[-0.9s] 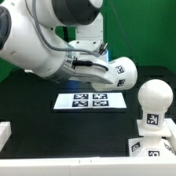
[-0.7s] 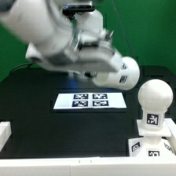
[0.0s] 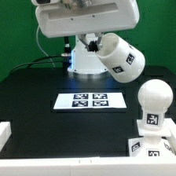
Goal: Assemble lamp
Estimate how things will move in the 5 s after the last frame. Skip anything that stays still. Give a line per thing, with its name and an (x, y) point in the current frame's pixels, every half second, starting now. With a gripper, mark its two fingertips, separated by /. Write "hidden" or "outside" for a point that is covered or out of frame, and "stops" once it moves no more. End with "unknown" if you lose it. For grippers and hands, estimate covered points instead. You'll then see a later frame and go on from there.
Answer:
white lamp shade: (121, 58) (122, 43) (121, 40) (120, 42) (120, 41) (127, 46) (140, 56) (153, 67) (155, 86) (153, 107) (153, 107)
gripper: (95, 50)/(96, 50) (92, 23)/(93, 23) (102, 13)/(104, 13) (102, 13)/(104, 13) (102, 13)/(104, 13) (106, 5)/(107, 5) (124, 14)/(126, 15) (136, 35)/(138, 36) (140, 57)/(141, 57) (137, 57)/(153, 59) (118, 30)/(158, 28)

